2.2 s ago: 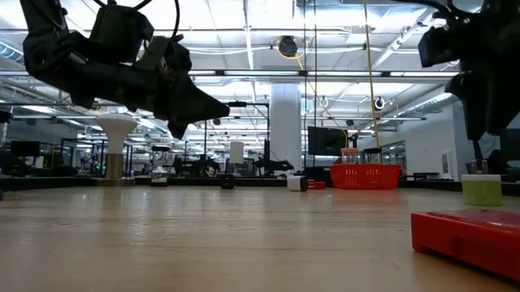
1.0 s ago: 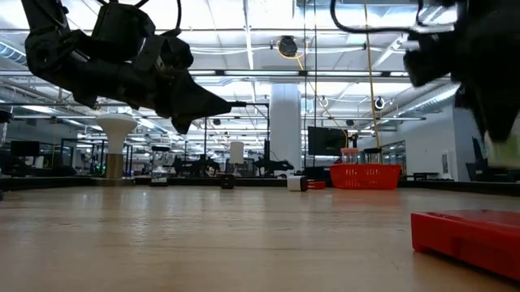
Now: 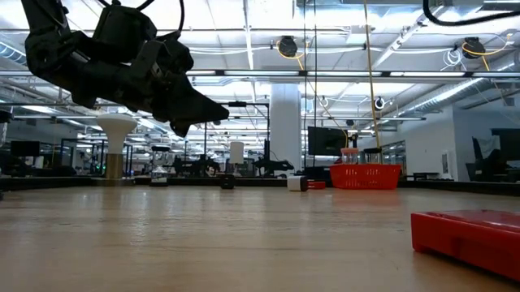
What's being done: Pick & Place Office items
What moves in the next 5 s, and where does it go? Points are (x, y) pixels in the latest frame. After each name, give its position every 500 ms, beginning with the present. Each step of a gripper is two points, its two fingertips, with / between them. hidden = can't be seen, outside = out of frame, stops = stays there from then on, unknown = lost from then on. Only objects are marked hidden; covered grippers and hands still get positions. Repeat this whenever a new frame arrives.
robot's left gripper: (228, 114)/(228, 114) (228, 115)/(228, 114) (228, 115)/(227, 115) (228, 115)/(227, 115) (228, 115)/(227, 115) (227, 121)/(226, 120) (218, 119)/(218, 119) (215, 95)/(215, 94) (205, 119)/(205, 119) (207, 106)/(207, 106) (219, 103)/(220, 101)
robot's right gripper: outside outside outside outside outside outside outside (355, 84)/(356, 84) (320, 118)/(320, 118) (324, 124)/(325, 125) (309, 135)/(311, 135)

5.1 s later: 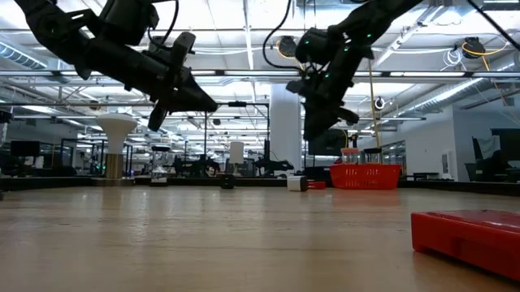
flat red case: (312, 185) (312, 185) (312, 185) (312, 185) (312, 185) (312, 185) (303, 185) (271, 122) (227, 163) (191, 195) (191, 195)
robot's left gripper: (218, 107)/(218, 105) (216, 110)/(217, 109) (215, 112)/(215, 111) (215, 109)/(215, 108) (215, 108)/(215, 108) (215, 108)/(215, 108) (212, 113)/(213, 112) (196, 119)/(197, 118) (175, 126)/(175, 125) (174, 125)/(174, 125) (185, 113)/(185, 113)
robot's right gripper: (305, 138)/(308, 139) (302, 158)/(315, 161) (292, 151)/(305, 153) (295, 167)/(310, 168) (298, 181)/(312, 180) (303, 183)/(316, 181) (298, 182)/(305, 183) (270, 120)/(276, 124) (226, 190)/(231, 191) (224, 133)/(231, 140) (331, 128)/(331, 128)

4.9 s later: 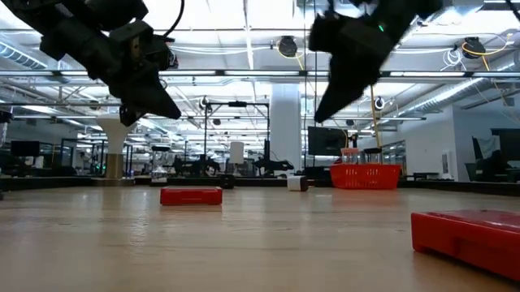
flat red case: (191, 195) (191, 195) (191, 195) (186, 190) (181, 183) (147, 152) (28, 47) hidden hidden hidden hidden
robot's left gripper: (181, 115)/(181, 115) (197, 128)/(199, 123) (199, 162)/(209, 153) (193, 190)/(204, 188) (196, 197)/(203, 196) (176, 167)/(183, 161) outside outside outside outside outside
robot's right gripper: (316, 120)/(316, 121) (361, 122)/(361, 123) (376, 117)/(376, 117) (379, 113)/(379, 113) (378, 112)/(378, 112) (378, 112)/(378, 112) (378, 112)/(378, 112) (372, 114)/(372, 114) stops

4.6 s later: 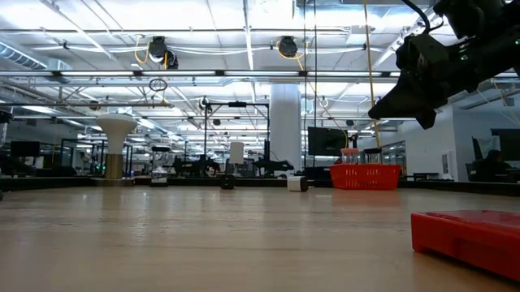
robot's left gripper: outside outside outside outside outside outside outside (21, 9)/(22, 7) (181, 46)/(182, 44) (197, 83)/(198, 82) (176, 120)/(182, 119)

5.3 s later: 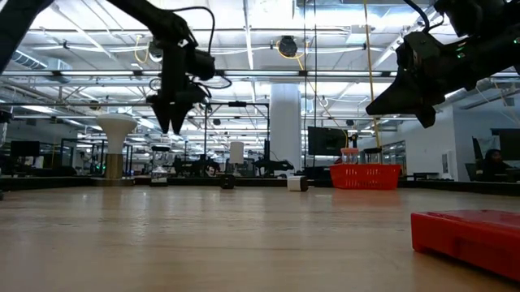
hourglass with black caps: (160, 166) (160, 166) (160, 166) (158, 161) (195, 157) (258, 156) (295, 157) (295, 161) stops
robot's left gripper: (163, 132)/(173, 133) (155, 145)/(167, 149) (156, 152)/(167, 154) (153, 155)/(160, 157) (172, 119)/(177, 116) (258, 130)/(266, 124) (286, 150)/(295, 146) (283, 152)/(294, 147) (274, 116)/(280, 111) (266, 71)/(267, 70) (230, 60)/(230, 60)
robot's right gripper: (367, 111)/(367, 111) (367, 111)/(367, 111) (367, 111)/(367, 111) (367, 111)/(367, 111) (368, 111)/(368, 111) (368, 112)/(368, 112) (368, 111)/(368, 111) (368, 111)/(368, 111) (367, 109)/(367, 109) (363, 105)/(363, 105) (327, 127)/(330, 130)

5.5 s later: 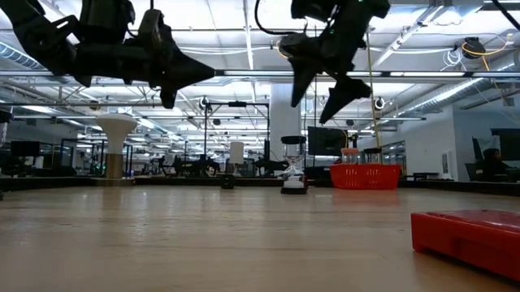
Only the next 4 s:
hourglass with black caps: (294, 165) (294, 165) (294, 165) (314, 157) (340, 148) (365, 139) (371, 149) (372, 163) (372, 166)
robot's right gripper: (298, 110)/(323, 124) (283, 137)/(311, 146) (281, 149)/(303, 155) (298, 121)/(314, 127) (344, 120)/(358, 121) (359, 136)/(372, 136) (359, 140)/(373, 141) (362, 153)/(378, 154) (359, 143)/(380, 145)

